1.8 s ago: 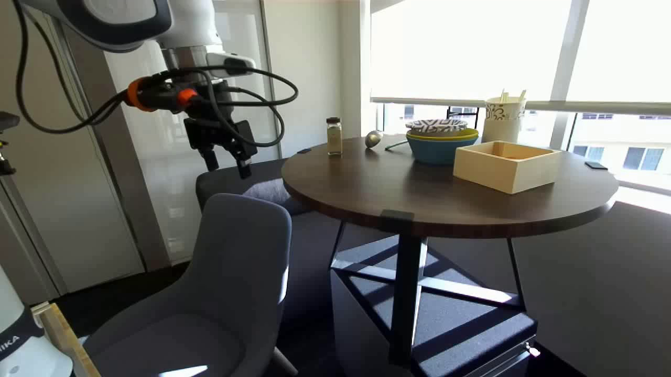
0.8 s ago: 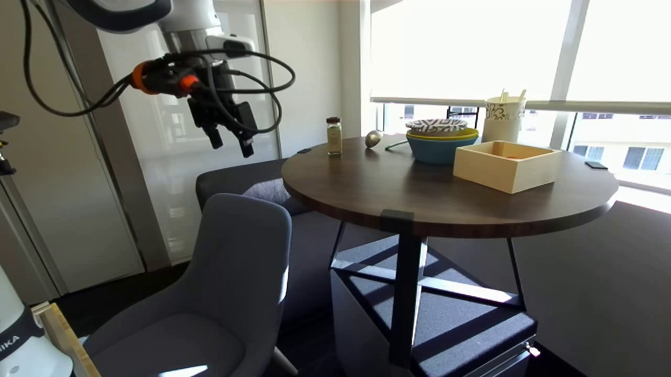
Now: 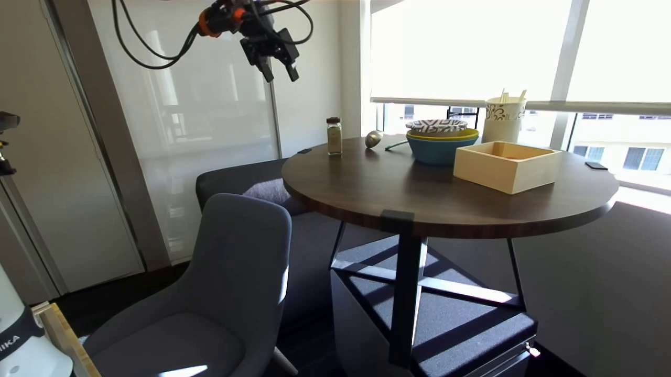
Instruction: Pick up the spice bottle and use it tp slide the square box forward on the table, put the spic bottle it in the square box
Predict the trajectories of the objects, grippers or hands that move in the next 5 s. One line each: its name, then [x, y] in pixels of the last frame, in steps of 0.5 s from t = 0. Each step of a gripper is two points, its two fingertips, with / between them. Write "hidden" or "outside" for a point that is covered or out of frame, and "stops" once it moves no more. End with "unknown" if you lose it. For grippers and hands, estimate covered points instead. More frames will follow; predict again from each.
spice bottle: [334, 137] [334, 137] [334, 137] [334, 137] [334, 137] [334, 137] [334, 137] [336, 132] [362, 95] [386, 71] [427, 82]
gripper: [295, 79]/[272, 80] [309, 80]/[286, 81] [314, 99]/[299, 95] [332, 109]/[323, 105] [328, 118]/[322, 112] [334, 124]/[328, 118] [336, 130]/[331, 126] [335, 132]/[332, 129] [360, 87]/[355, 85] [392, 62]/[388, 58] [417, 69]/[414, 66]

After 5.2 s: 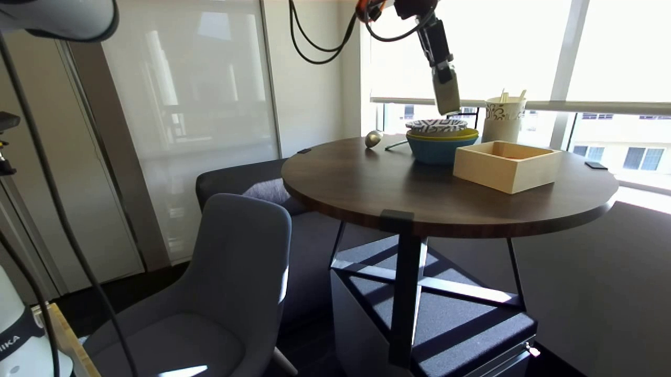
spice bottle: [446, 88] [476, 110] [472, 112] [479, 124] [486, 136] [480, 143] [466, 145] [448, 151] [433, 151] [444, 148] [446, 150]
square wooden box: [506, 167] [506, 167] [506, 167] [506, 167] [506, 167] [500, 171] [488, 178] [469, 183] [454, 184] stops
gripper: [447, 80]/[443, 77] [476, 103]/[473, 96] [472, 107]/[473, 97] [474, 111]/[480, 100] [479, 125]/[489, 113] [481, 141]/[493, 131] [462, 135]/[475, 130] [445, 149]/[458, 146] [428, 151]/[438, 150] [446, 140]/[456, 136] [446, 138]/[461, 133]

